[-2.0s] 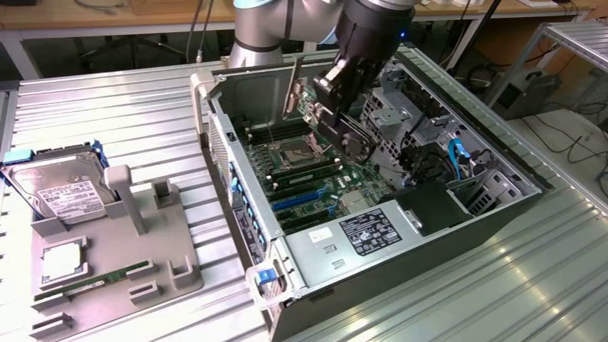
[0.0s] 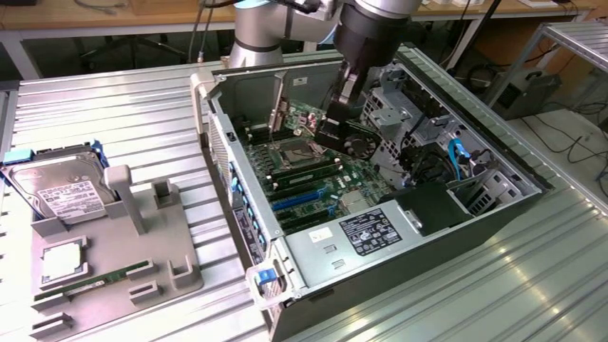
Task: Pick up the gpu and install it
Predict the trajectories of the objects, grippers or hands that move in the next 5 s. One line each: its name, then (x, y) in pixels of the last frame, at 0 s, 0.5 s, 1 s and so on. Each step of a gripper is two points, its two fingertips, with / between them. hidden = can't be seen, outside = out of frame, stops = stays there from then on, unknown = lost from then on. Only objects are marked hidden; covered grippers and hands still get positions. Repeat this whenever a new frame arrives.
graphics card with black fan: (326, 128) (324, 131) (323, 134) (322, 137) (320, 141) (319, 144) (317, 147) (315, 151) (314, 154) (312, 158) (310, 163)
gripper: (333, 124)/(331, 130) (332, 126)/(331, 133) (331, 128)/(331, 135) (330, 130)/(331, 138) (329, 133)/(332, 140) (329, 135)/(332, 143) (328, 137)/(332, 145) (326, 139)/(331, 147) (319, 144)/(324, 151) (311, 151)/(316, 159) (310, 157)/(315, 164)

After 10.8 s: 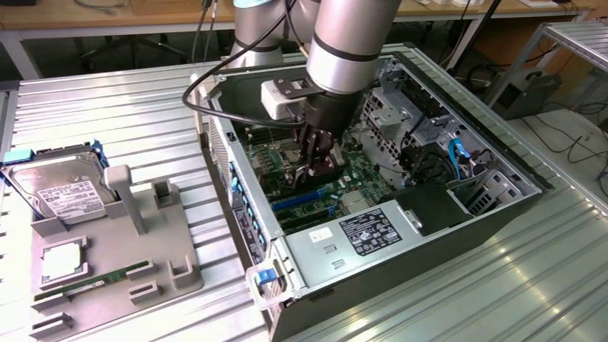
graphics card with black fan: (301, 178) (300, 180) (299, 182) (298, 185) (298, 186) stops
gripper: (305, 171)/(309, 179) (304, 173)/(308, 181) (302, 176)/(307, 183) (301, 178)/(306, 185) (300, 179)/(305, 187) stops

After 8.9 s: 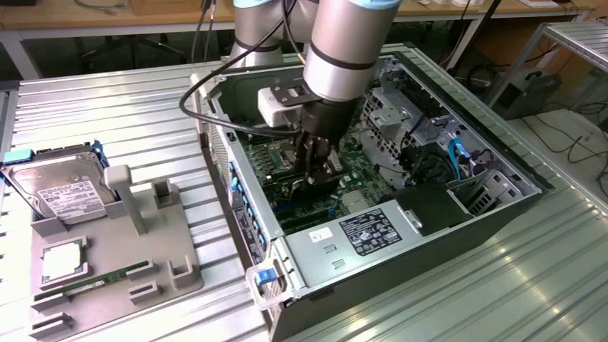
gripper: (301, 174)/(309, 188) (301, 168)/(309, 181) (302, 174)/(303, 175) (299, 177)/(299, 177) stops

